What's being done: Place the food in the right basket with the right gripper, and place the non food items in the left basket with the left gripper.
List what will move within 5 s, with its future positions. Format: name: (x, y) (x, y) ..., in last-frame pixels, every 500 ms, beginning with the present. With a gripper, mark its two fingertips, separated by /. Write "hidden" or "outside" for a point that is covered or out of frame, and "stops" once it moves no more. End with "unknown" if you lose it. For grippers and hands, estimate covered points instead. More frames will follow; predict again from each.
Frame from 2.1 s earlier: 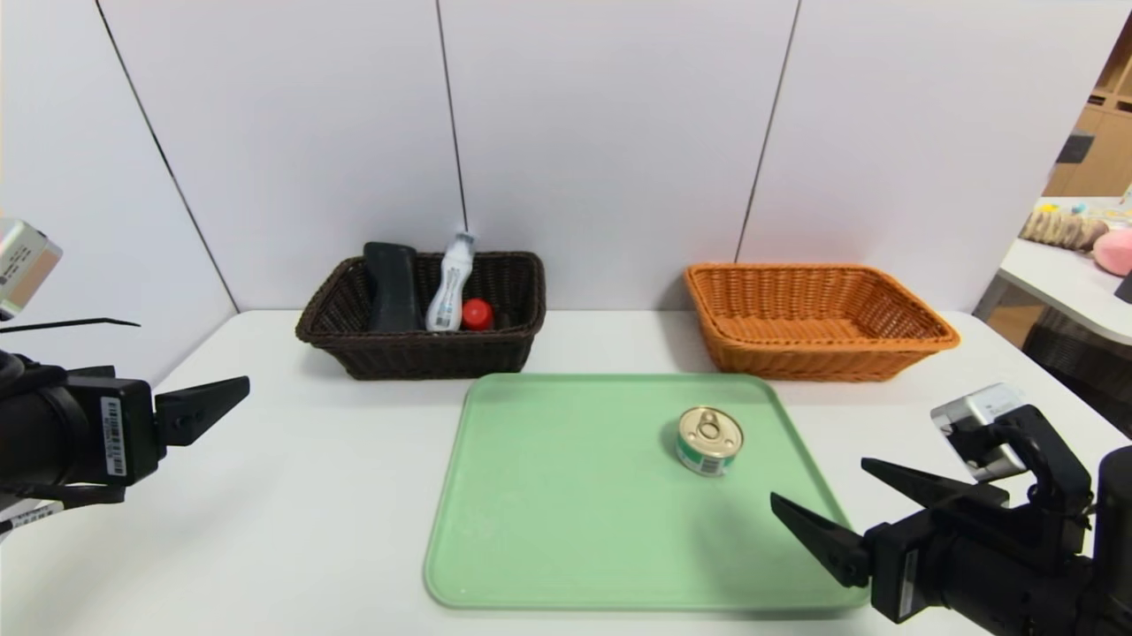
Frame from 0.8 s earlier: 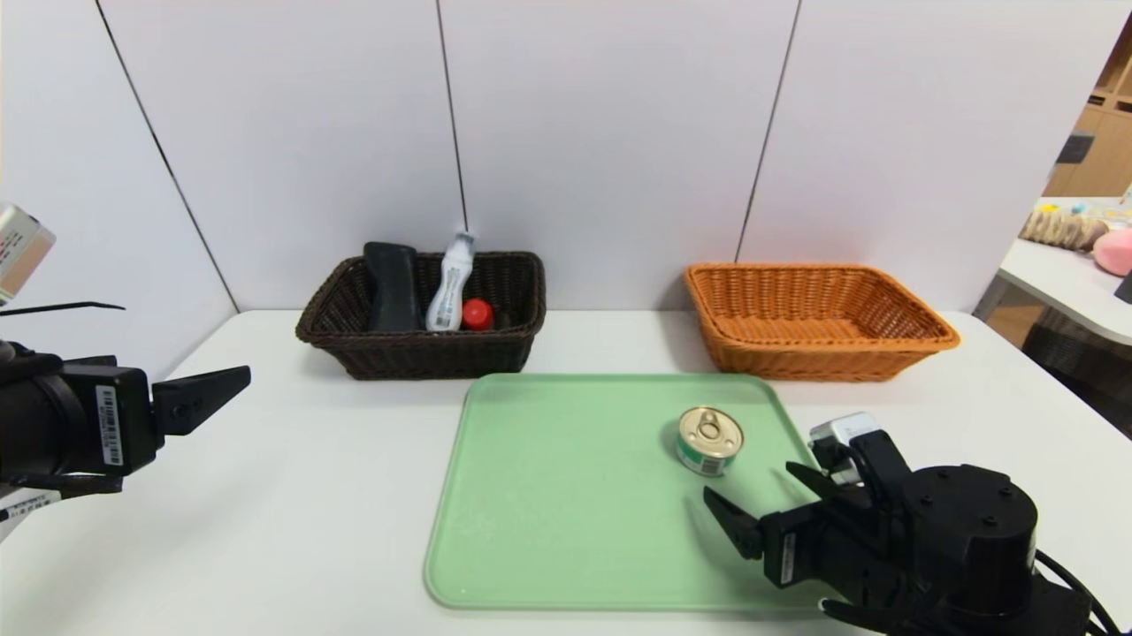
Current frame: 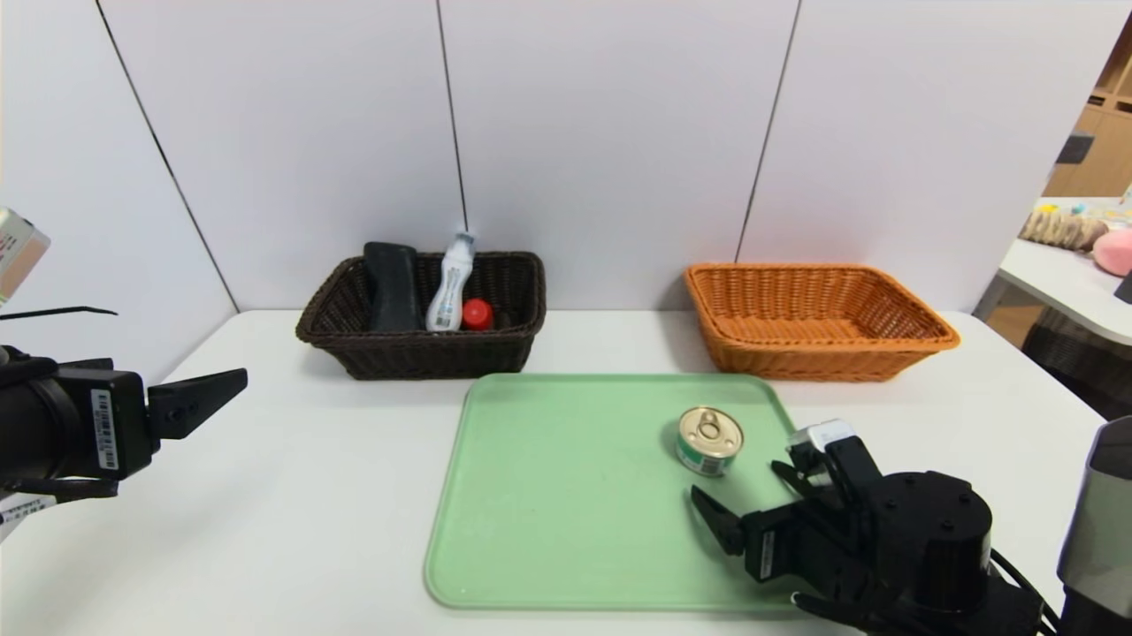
small tin can: (709, 442) (709, 442) (709, 442) (709, 442) (709, 442) (715, 437) (720, 433) (715, 433) (705, 416) (707, 345) (768, 273)
robot's left gripper: (112, 368)/(240, 374) (119, 377)/(245, 383) (120, 379)/(246, 385) (121, 378)/(246, 385) (124, 378)/(249, 385) (126, 379)/(251, 386) (128, 380)/(252, 387) (128, 380)/(252, 387) (130, 390)/(254, 398) (131, 413)/(254, 422) (126, 419)/(250, 431)
robot's right gripper: (707, 483)/(786, 463) (703, 476)/(781, 459) (691, 467)/(766, 452) (685, 456)/(758, 444) (678, 450)/(750, 440) (677, 453)/(748, 443) (689, 451)/(731, 445) (689, 445)/(731, 439) (679, 411)/(722, 404) (665, 343)/(710, 338) (745, 257)/(791, 259)

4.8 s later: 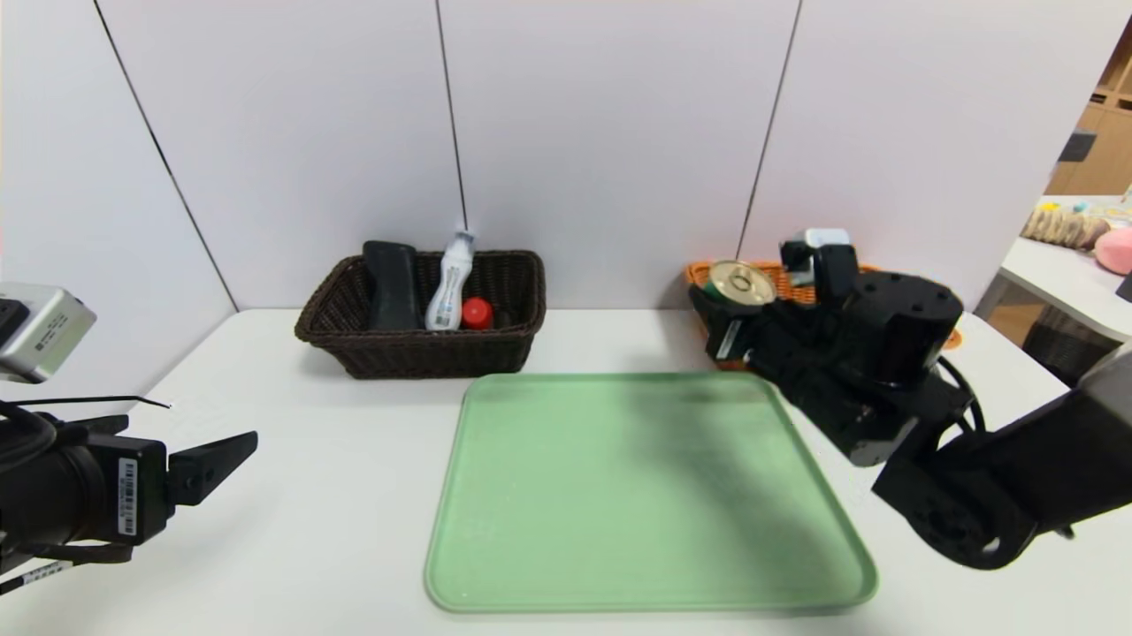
small tin can: (738, 293) (809, 246) (824, 256) (826, 264) (821, 275) (814, 288) (807, 300) stops
robot's left gripper: (128, 424)/(251, 436) (125, 408)/(249, 420) (132, 401)/(255, 413) (138, 399)/(260, 411) (139, 395)/(262, 406) (146, 390)/(267, 401) (149, 384)/(270, 395) (149, 382)/(270, 393) (149, 379)/(270, 390) (155, 363)/(276, 375) (149, 353)/(271, 369)
robot's right gripper: (707, 287)/(753, 288) (785, 241)/(830, 245) (803, 251)/(845, 255) (807, 259)/(848, 264) (803, 263)/(844, 268) (802, 262)/(842, 267) (796, 263)/(847, 269) (790, 262)/(852, 269) (789, 260)/(856, 267) (788, 266)/(858, 269) (810, 257)/(888, 258)

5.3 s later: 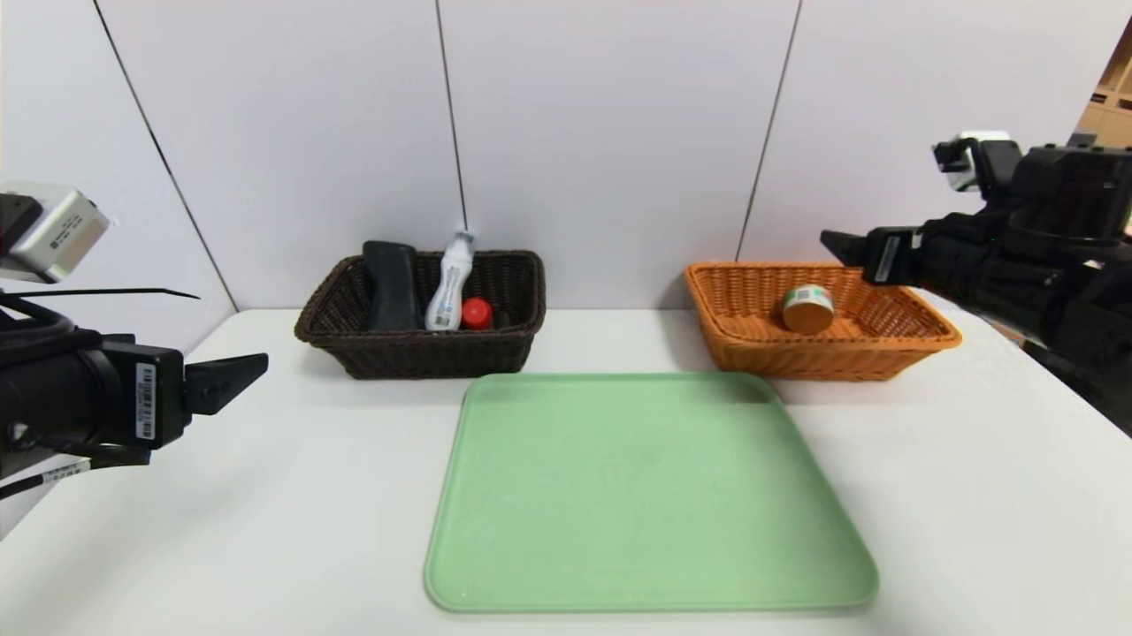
robot's left gripper: (136, 344)/(262, 359) (115, 338)/(245, 352) (39, 377)/(181, 394) outside/(76, 438) outside outside outside outside outside outside outside
robot's right gripper: (837, 232)/(925, 232) (895, 240)/(997, 232) (930, 290)/(1038, 274) (996, 372)/(1111, 347) (1065, 434)/outside outside outside outside outside outside outside

